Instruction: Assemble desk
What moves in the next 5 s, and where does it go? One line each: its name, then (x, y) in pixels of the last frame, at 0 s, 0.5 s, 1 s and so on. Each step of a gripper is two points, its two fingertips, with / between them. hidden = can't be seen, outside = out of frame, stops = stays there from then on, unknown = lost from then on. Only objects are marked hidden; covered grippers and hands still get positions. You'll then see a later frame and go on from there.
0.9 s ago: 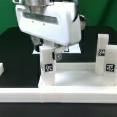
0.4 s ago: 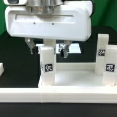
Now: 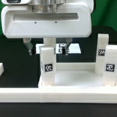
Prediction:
white desk leg: (48, 66) (48, 66) (48, 65) (45, 66) (47, 66) stops
gripper: (36, 54)/(62, 54) (37, 55)/(58, 53) (41, 54)/(53, 54) (39, 54)/(49, 55) (43, 53)/(50, 56) (45, 53)/(48, 56) (42, 49)/(55, 56) (36, 51)/(59, 53) (35, 54)/(61, 51) (33, 55)/(58, 50) (40, 54)/(51, 52)

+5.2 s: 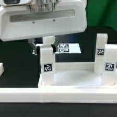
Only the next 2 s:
white desk leg: (47, 65) (45, 64) stops
gripper: (40, 53)/(52, 52) (40, 52)/(51, 53) (37, 51)/(52, 53) (34, 51)/(56, 54) (33, 51)/(56, 54)

